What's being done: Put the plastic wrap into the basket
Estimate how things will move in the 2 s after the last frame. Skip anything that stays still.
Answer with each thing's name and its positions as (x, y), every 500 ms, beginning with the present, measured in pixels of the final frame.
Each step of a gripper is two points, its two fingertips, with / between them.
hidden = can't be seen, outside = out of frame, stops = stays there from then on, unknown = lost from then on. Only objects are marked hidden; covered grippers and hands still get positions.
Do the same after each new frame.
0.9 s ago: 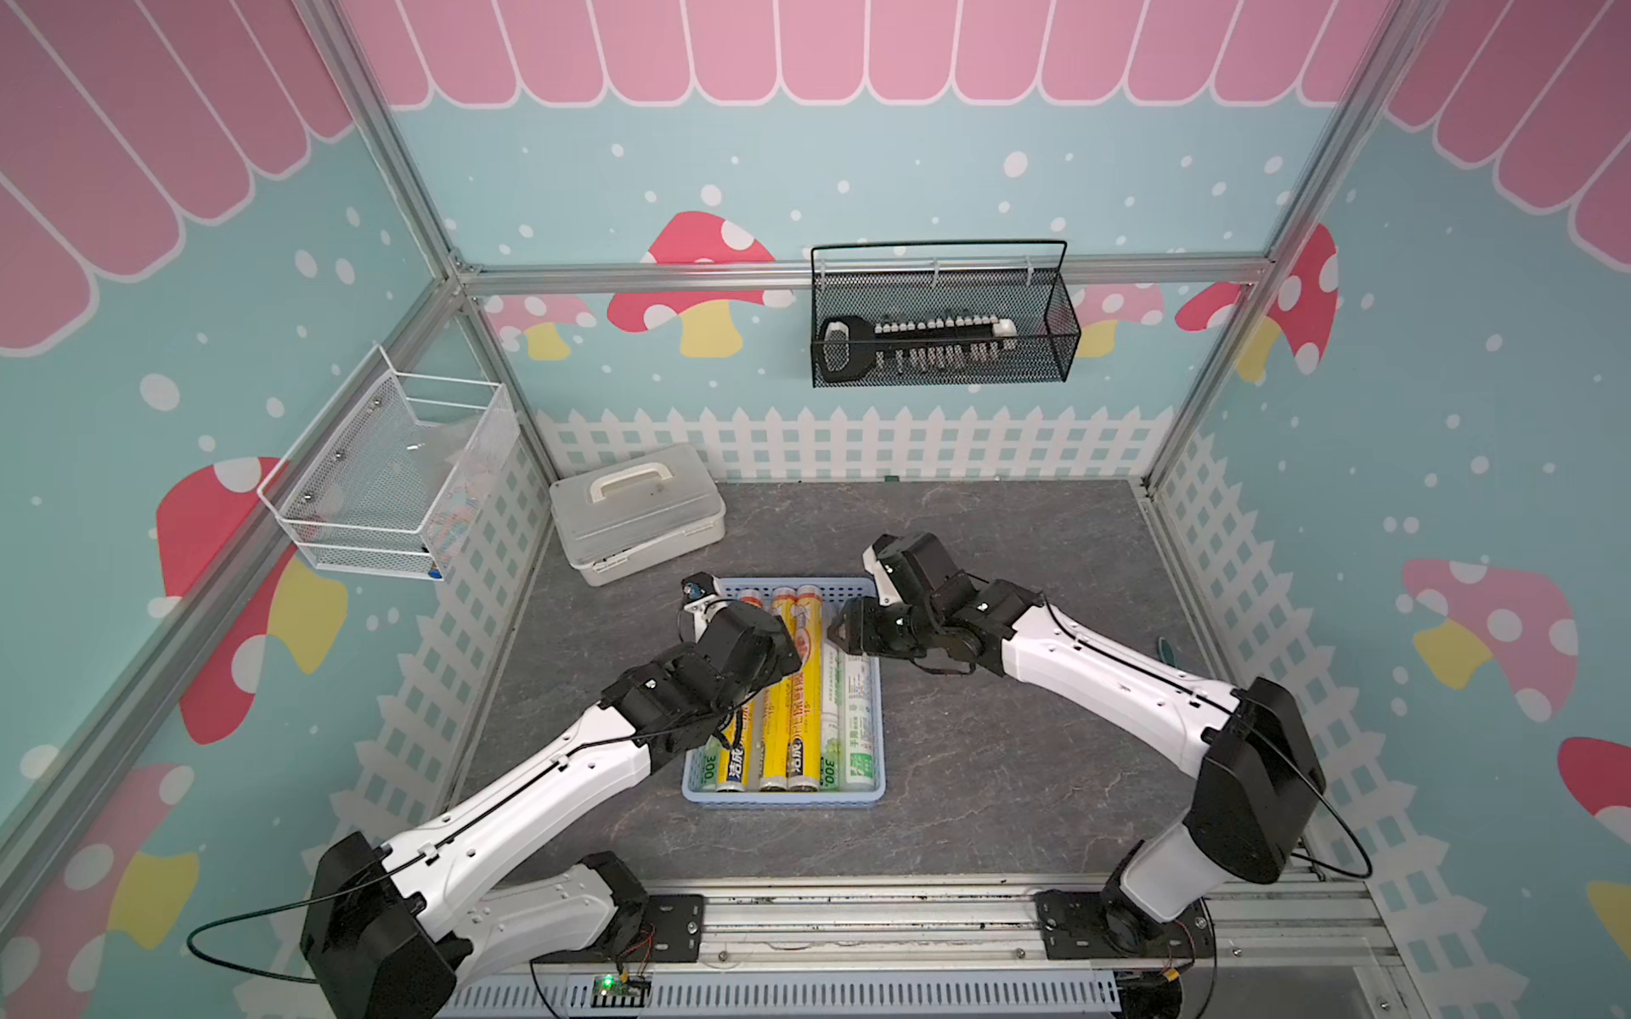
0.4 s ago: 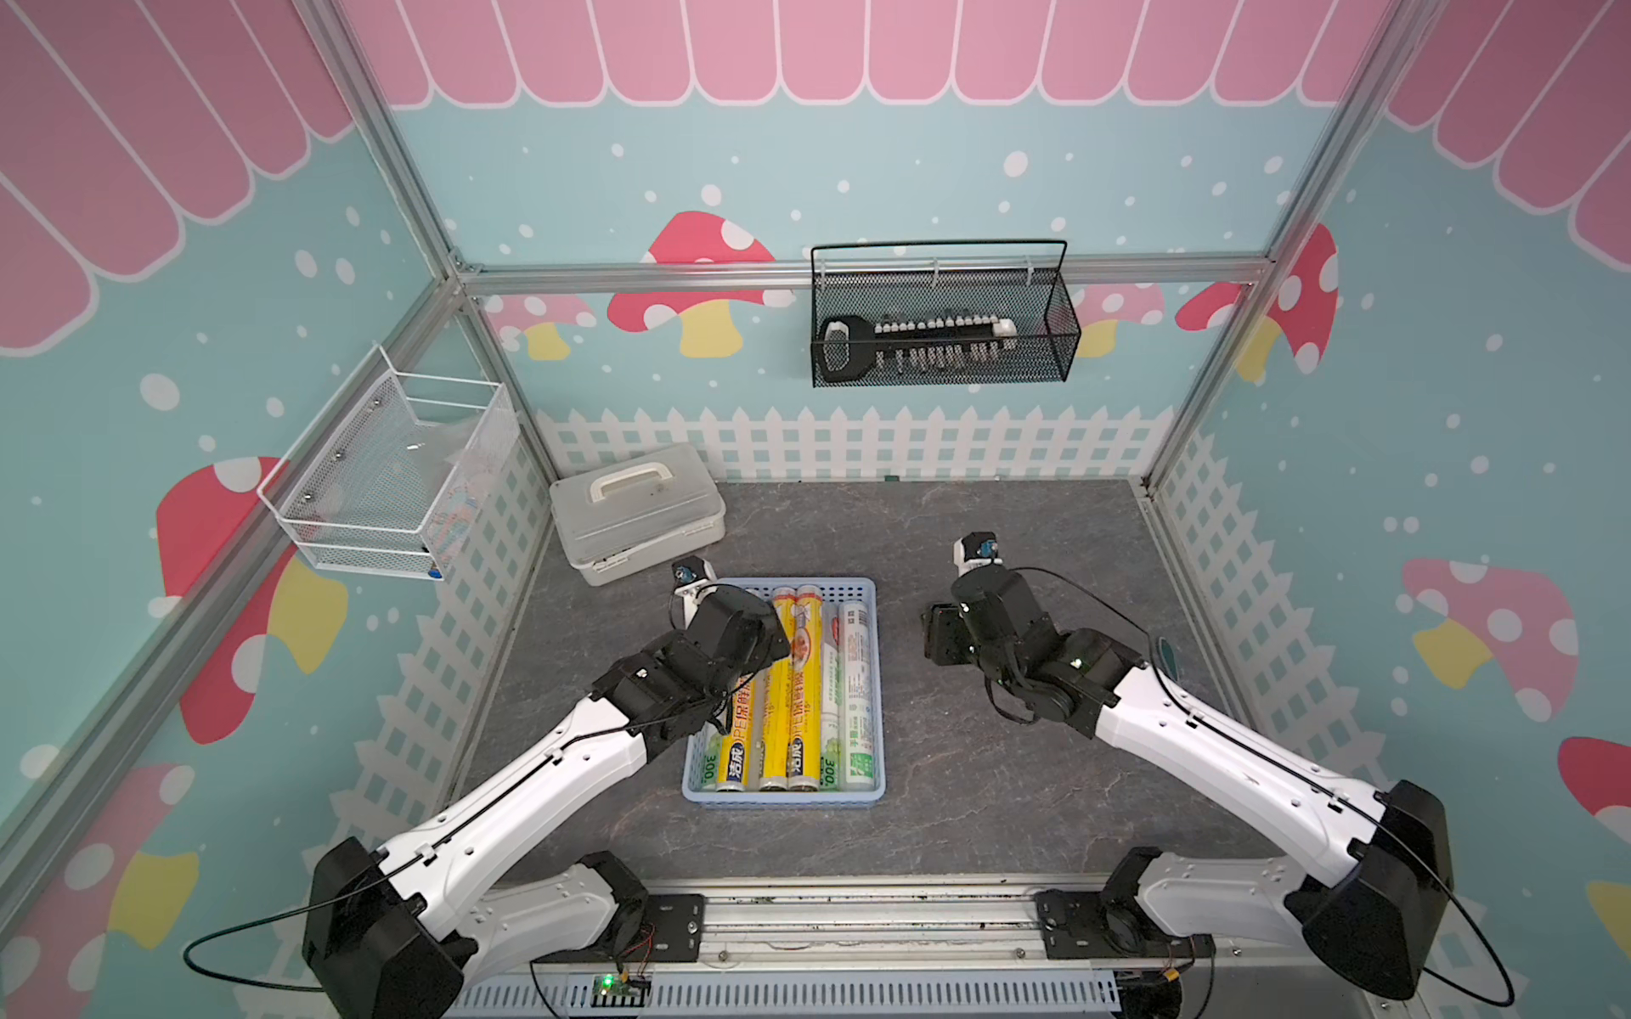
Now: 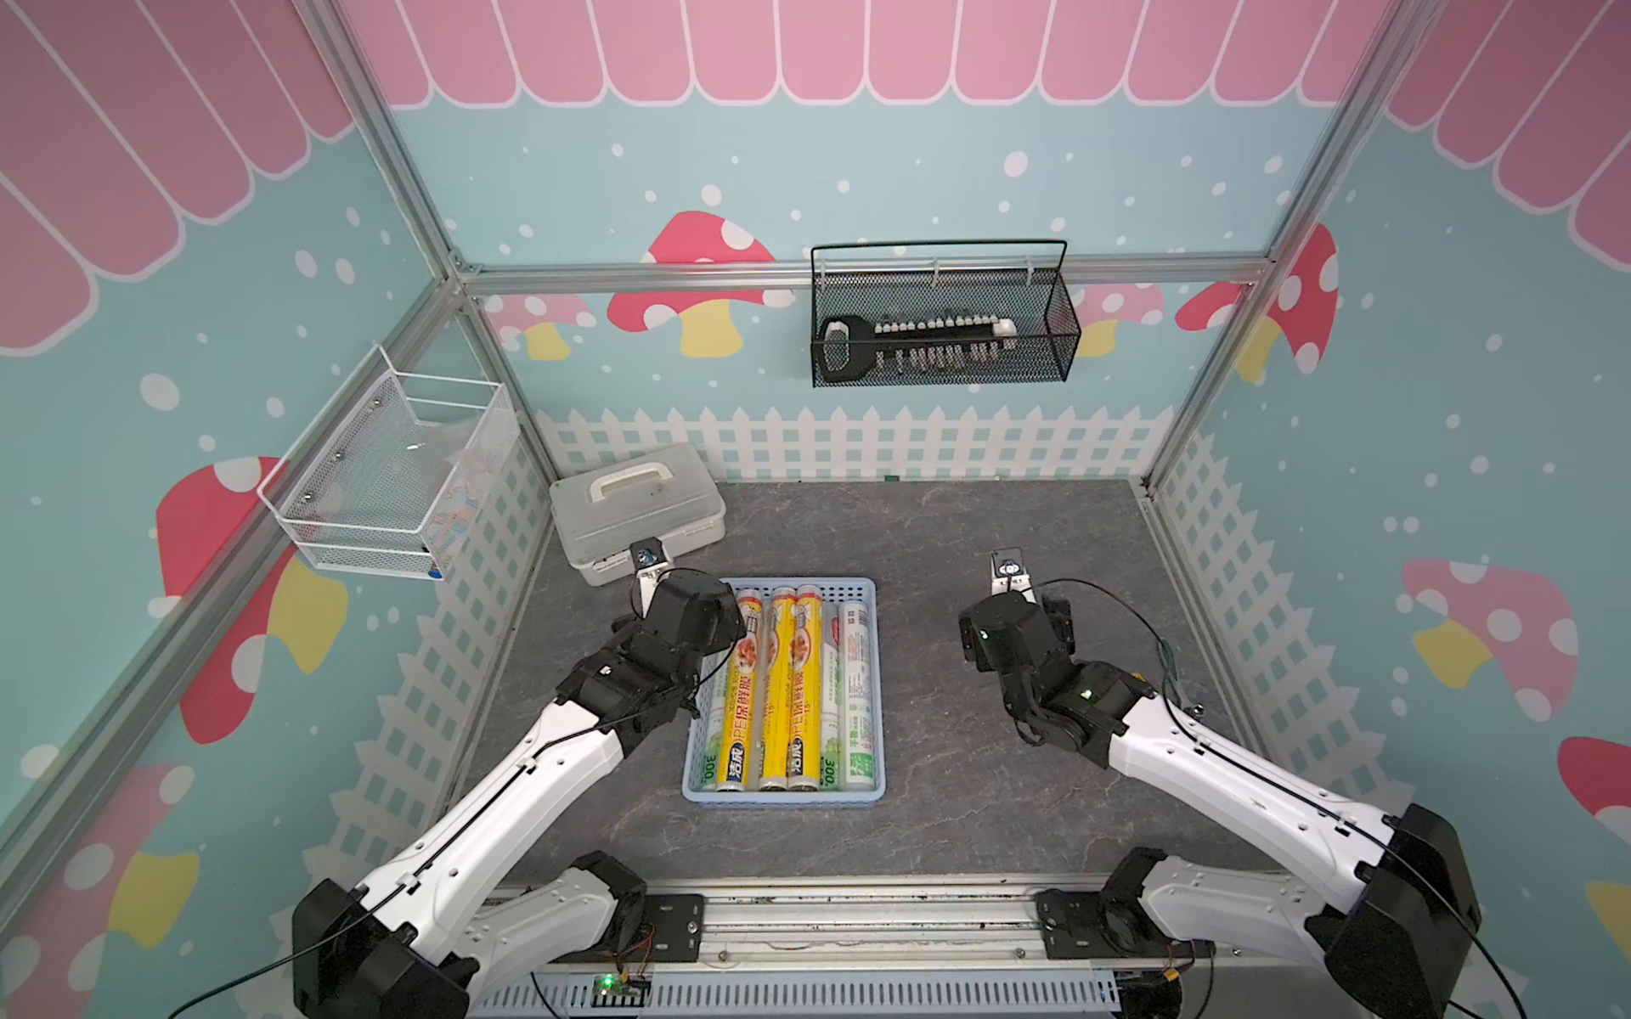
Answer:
robot's left gripper: (653, 615)/(722, 594) (551, 647)/(619, 615) (587, 638)/(650, 616) (603, 618)/(665, 601) (603, 615)/(665, 598)
robot's right gripper: (977, 607)/(1040, 599) (1051, 628)/(1111, 622) (1035, 620)/(1090, 609) stops

